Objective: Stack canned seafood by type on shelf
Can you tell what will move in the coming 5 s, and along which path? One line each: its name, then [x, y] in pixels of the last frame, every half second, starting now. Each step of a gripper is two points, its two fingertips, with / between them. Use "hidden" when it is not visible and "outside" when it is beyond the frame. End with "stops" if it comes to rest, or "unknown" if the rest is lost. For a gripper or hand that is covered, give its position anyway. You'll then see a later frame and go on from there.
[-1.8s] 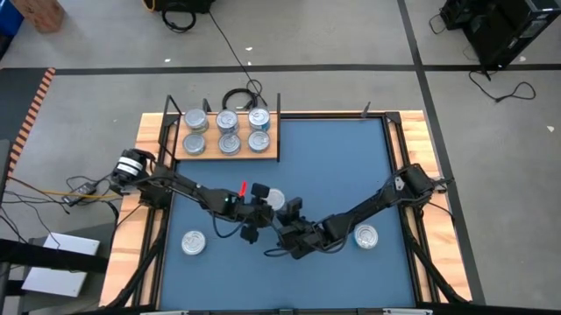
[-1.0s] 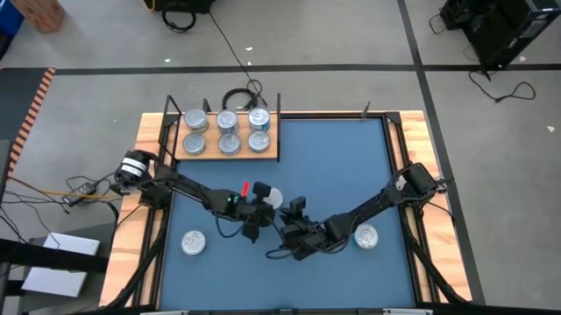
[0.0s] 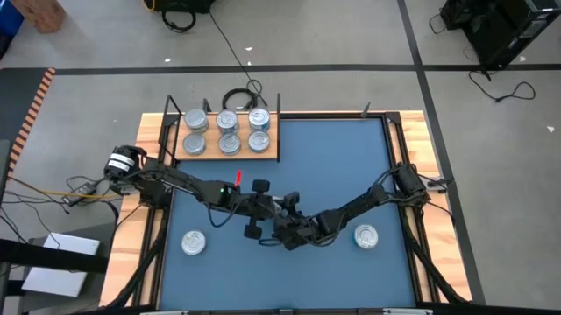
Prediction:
silver flat seafood can: [274, 207] [274, 208] [273, 210] [272, 208] [265, 202] [238, 178] [211, 159] [193, 146] [189, 146] [187, 156] [186, 171]
robot's left gripper: [274, 212]/[274, 212] [273, 212]/[272, 217] [270, 207]/[268, 221] [270, 208]/[268, 217] [264, 201]/[263, 208] [236, 175]/[237, 183] [203, 152]/[205, 159] [198, 145]/[201, 151] [198, 144]/[202, 154] [199, 142]/[203, 152] [202, 148]/[202, 149]
robot's right gripper: [275, 215]/[275, 201] [275, 214]/[275, 207] [274, 216]/[275, 209] [272, 218]/[273, 210] [273, 213]/[276, 203] [279, 210]/[283, 199] [282, 206]/[282, 205] stops

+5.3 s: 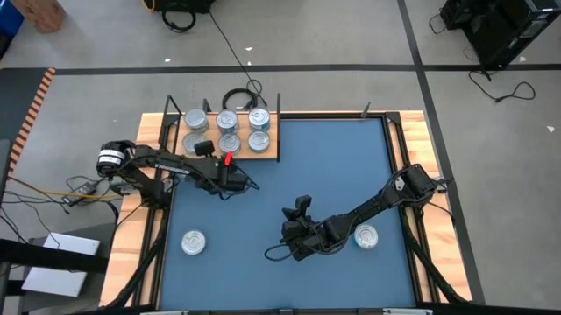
silver flat seafood can: [188, 172] hidden hidden [192, 173] [192, 173] [192, 173] [200, 179] [211, 186] [237, 175] [223, 154] [206, 141]
robot's left gripper: [211, 160]/[211, 160] [204, 164]/[207, 173] [194, 163]/[200, 173] [193, 159]/[199, 172] [191, 162]/[197, 174] [190, 161]/[195, 174] [191, 164]/[195, 174] [203, 179]/[205, 185] [231, 169]/[235, 175] [209, 153]/[214, 155] [203, 148]/[207, 148]
robot's right gripper: [284, 210]/[284, 210] [284, 216]/[284, 215] [282, 221]/[282, 220] [281, 224]/[281, 223] [281, 225]/[281, 224] [281, 226]/[281, 224] [281, 226]/[281, 224] [282, 227]/[282, 225] [281, 231]/[281, 225] [281, 232]/[281, 226] [278, 236]/[278, 230]

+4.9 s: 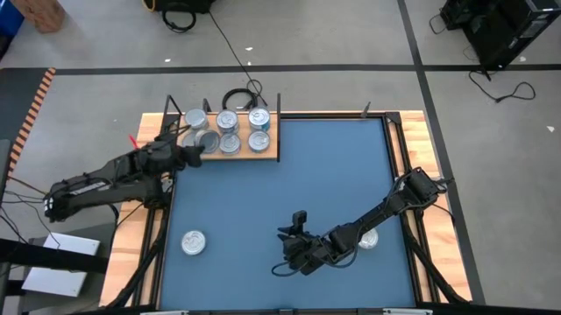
silver flat seafood can: [207, 142] [203, 139] [187, 141] [206, 154] [226, 166] [235, 172] [237, 173] [238, 174] [239, 174] [243, 178] [246, 177]
robot's left gripper: [200, 146]/[204, 147] [198, 145]/[202, 145] [179, 146]/[183, 146] [198, 160]/[200, 160] [224, 172]/[224, 171] [232, 177]/[231, 177] [232, 177]/[231, 177] [232, 176]/[232, 176] [233, 176]/[232, 176] [237, 181]/[236, 181] [237, 183]/[236, 184]
robot's right gripper: [279, 235]/[279, 229] [277, 234]/[278, 228] [276, 237]/[277, 231] [272, 230]/[272, 224] [258, 204]/[256, 196] [253, 178]/[249, 175] [251, 183]/[247, 181] [250, 188]/[248, 186] [252, 186]/[248, 183] [250, 177]/[246, 175] [249, 180]/[246, 179]

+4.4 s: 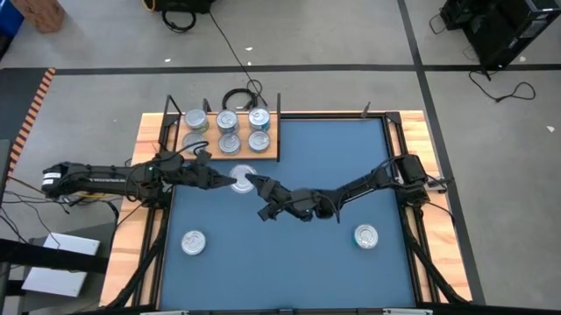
silver flat seafood can: [243, 179] [245, 177] [247, 176] [250, 175] [245, 188] [242, 192] [243, 195] [233, 186] [210, 163] [195, 151] [194, 143]
robot's left gripper: [236, 180]/[236, 180] [237, 183]/[236, 183] [237, 171]/[234, 187] [235, 167]/[237, 187] [237, 181]/[238, 199] [245, 190]/[244, 206] [241, 194]/[240, 203] [238, 190]/[238, 199] [212, 165]/[214, 173] [195, 146]/[198, 154] [192, 141]/[196, 148]
robot's right gripper: [250, 178]/[246, 175] [249, 180]/[246, 178] [250, 180]/[249, 177] [253, 177]/[255, 171] [247, 191]/[248, 183] [245, 194]/[247, 187] [246, 196]/[247, 188] [245, 197]/[248, 186] [251, 196]/[256, 183] stops

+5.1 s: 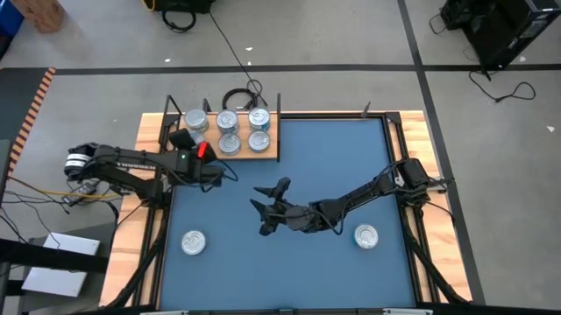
robot's left gripper: [193, 139]/[197, 146] [194, 136]/[197, 143] [194, 137]/[196, 144] [195, 138]/[199, 151] [190, 139]/[194, 152] [215, 158]/[216, 164] [247, 202]/[247, 203] [254, 215]/[254, 215] [253, 215]/[253, 215] [255, 217]/[256, 218] [269, 233]/[269, 233]
robot's right gripper: [251, 199]/[255, 187] [250, 200]/[254, 188] [250, 200]/[254, 188] [250, 201]/[254, 188] [250, 201]/[254, 189] [258, 214]/[259, 209] [288, 238]/[288, 237] [334, 247]/[336, 244] [352, 240]/[357, 235] stops

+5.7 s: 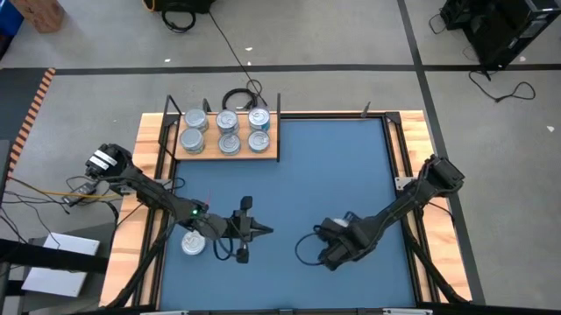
teal-labelled seafood can: [338, 229] [288, 229] [281, 228] [283, 223] hidden [304, 203] [303, 203] [298, 198] [287, 206] [277, 214] [274, 217]
robot's left gripper: [273, 230]/[273, 231] [266, 232]/[266, 232] [265, 234]/[264, 234] [263, 233]/[263, 234] [263, 233]/[263, 234] [263, 233]/[263, 234] [262, 233]/[262, 233] [260, 231]/[260, 231] [252, 229]/[252, 230] [258, 229]/[258, 234] [265, 217]/[266, 232]
robot's right gripper: [336, 239]/[336, 238] [292, 235]/[292, 235] [284, 231]/[284, 231] [284, 225]/[284, 225] [287, 219]/[287, 219] [291, 219]/[292, 215] [296, 216]/[297, 210] [296, 210]/[296, 208] [283, 217]/[283, 217] [273, 219]/[273, 219] [273, 220]/[273, 220]

